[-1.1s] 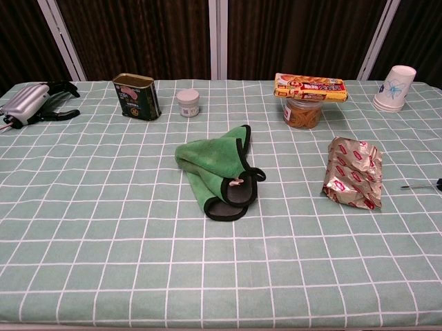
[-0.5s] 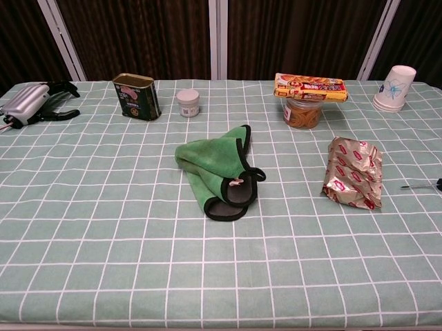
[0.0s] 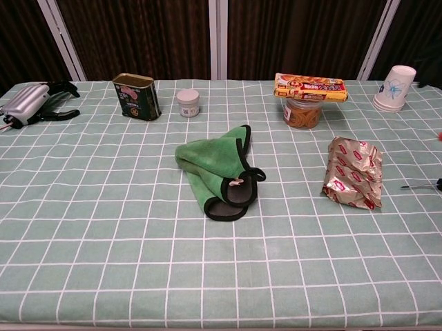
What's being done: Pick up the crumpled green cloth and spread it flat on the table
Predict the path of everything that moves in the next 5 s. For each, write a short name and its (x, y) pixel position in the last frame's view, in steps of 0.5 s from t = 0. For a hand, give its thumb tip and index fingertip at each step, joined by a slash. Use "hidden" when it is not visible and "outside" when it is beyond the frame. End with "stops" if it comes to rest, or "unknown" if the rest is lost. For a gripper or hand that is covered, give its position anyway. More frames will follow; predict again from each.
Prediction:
green cloth with black trim: (220, 170) (220, 170) (219, 170) (217, 174) (220, 134) (192, 66) (170, 72) (142, 90) (126, 77) stops
left robot hand: outside outside outside outside outside (46, 78)/(56, 32) (100, 108)/(108, 84) (123, 126)/(122, 117) (129, 136)/(124, 124) (132, 146)/(126, 132) (133, 150)/(127, 136)
right robot hand: (439, 137)/(419, 86) (284, 154)/(257, 119) (245, 165)/(219, 146) (229, 162)/(216, 162) (206, 60)/(193, 62) outside outside (96, 17)/(84, 15) outside outside outside

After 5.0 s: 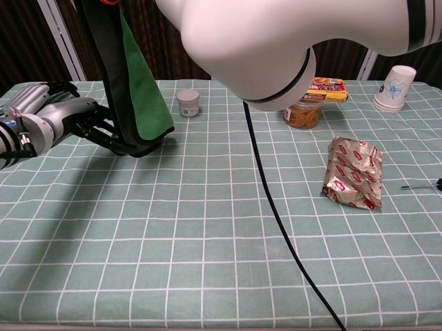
green cloth with black trim: (128, 77) (131, 77) (141, 77) (152, 74) (152, 70) (152, 81) (157, 131) (160, 163) (160, 186) (166, 191) (169, 193)
left robot hand: (133, 150)/(127, 136) (126, 147)/(124, 137) (107, 132)/(107, 121) (61, 97)/(61, 84) (32, 63)/(31, 51) (40, 79)/(40, 66) (53, 148)/(53, 135) (67, 203)/(58, 195) (75, 224)/(94, 185) (77, 198)/(90, 159) (68, 179)/(78, 141)
right robot hand: outside outside outside outside outside outside (207, 109)/(200, 100) (225, 177)/(209, 170) (234, 208)/(223, 203) (252, 225)/(231, 191) (267, 235)/(229, 157)

